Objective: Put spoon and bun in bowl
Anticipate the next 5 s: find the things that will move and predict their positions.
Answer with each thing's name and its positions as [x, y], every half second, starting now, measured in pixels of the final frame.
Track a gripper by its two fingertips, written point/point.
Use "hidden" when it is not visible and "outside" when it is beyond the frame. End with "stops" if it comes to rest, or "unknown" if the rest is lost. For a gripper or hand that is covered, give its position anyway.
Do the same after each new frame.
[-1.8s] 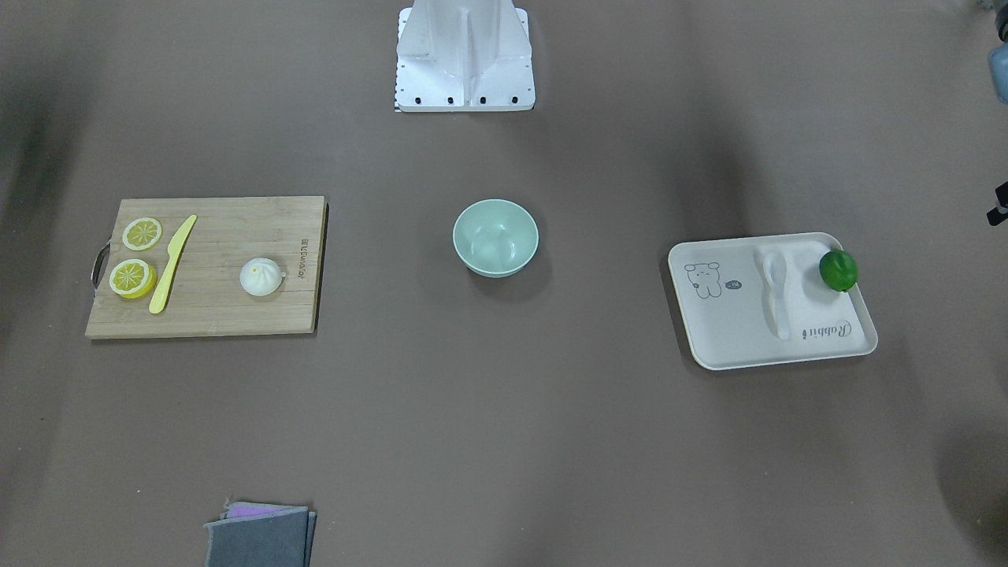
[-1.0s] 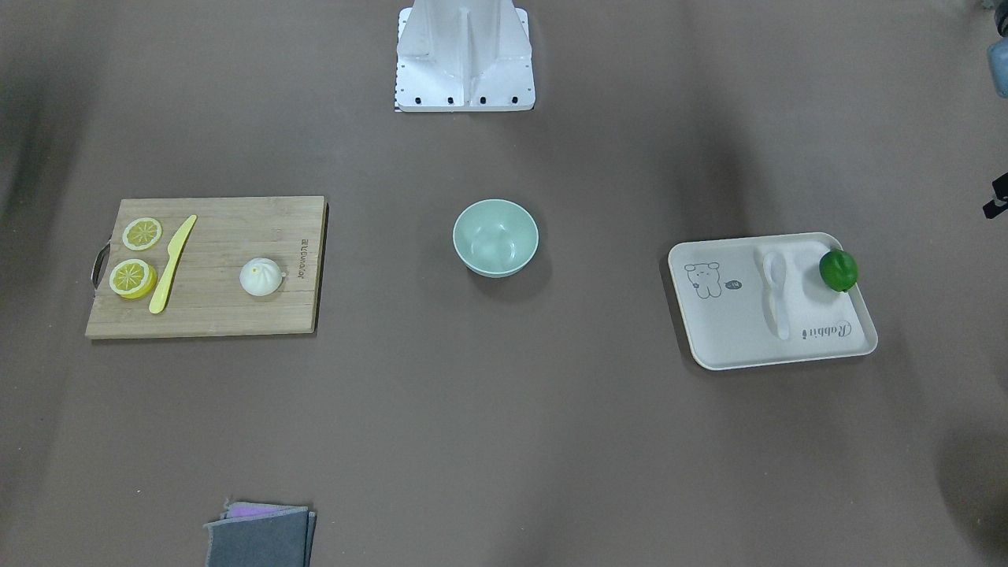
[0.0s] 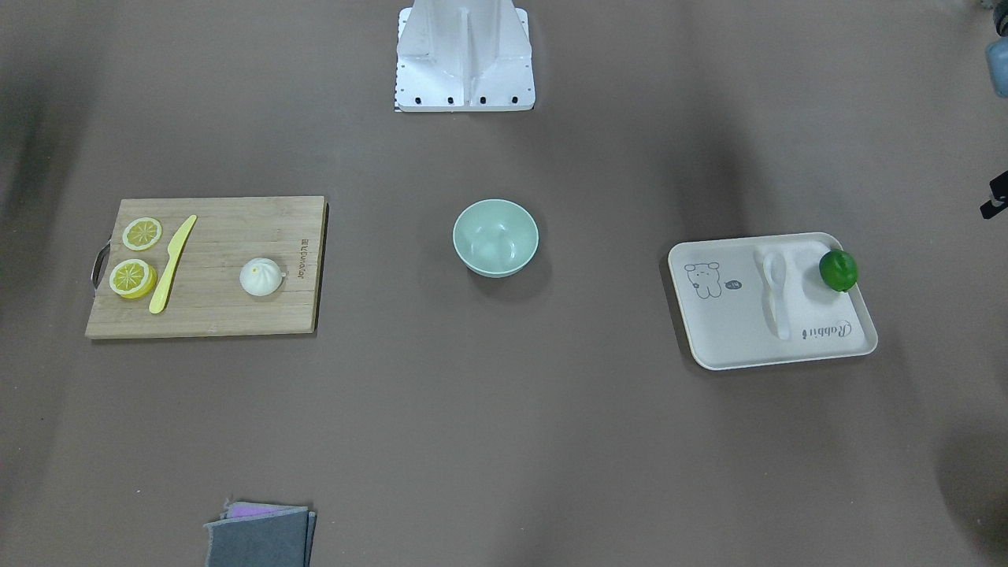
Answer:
white spoon: [776, 290] [776, 290] [776, 290] [776, 290] [776, 290] [776, 290] [776, 290] [756, 289] [720, 289] [681, 288] [567, 273]
robot's left gripper: outside/[987, 214] outside/[986, 215] outside/[986, 217] [1005, 247]/[947, 238] [906, 269]/[851, 263] [855, 285]/[801, 279] [809, 295]/[761, 288] [794, 303]/[760, 298] [770, 306]/[766, 305] [678, 298]/[675, 298] [556, 279]/[552, 279]
robot's right gripper: outside outside outside outside [6, 219]/outside [113, 237]/[48, 257] [170, 236]/[109, 258] [186, 234]/[126, 257] [190, 233]/[130, 256] [224, 241]/[164, 260] [259, 260]/[201, 275]

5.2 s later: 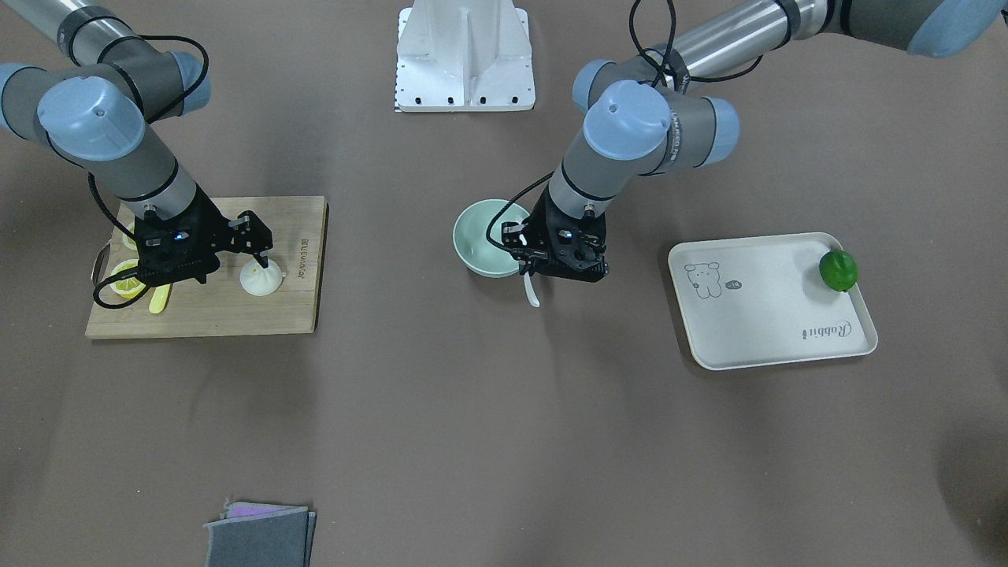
white spoon: [526, 268] [517, 263] [508, 259] stops
white bun: [261, 277] [261, 277] [261, 277] [277, 275] [352, 264] [427, 254] [492, 244] [480, 239] stops
robot's left gripper: [530, 272]/[526, 271] [510, 267]/[505, 266] [536, 272]/[494, 266] [581, 290]/[526, 284] [717, 301]/[662, 290] [832, 295]/[777, 280] [838, 294]/[783, 279] [882, 299]/[825, 284] [992, 283]/[929, 265] outside/[1002, 233] outside
robot's right gripper: [265, 266]/[208, 280] [272, 266]/[218, 280] [273, 268]/[233, 279] [267, 269]/[261, 271] [358, 255]/[352, 258] [473, 231]/[468, 233] [500, 229]/[482, 233] [403, 227]/[349, 237] [151, 261]/[81, 276] outside outside

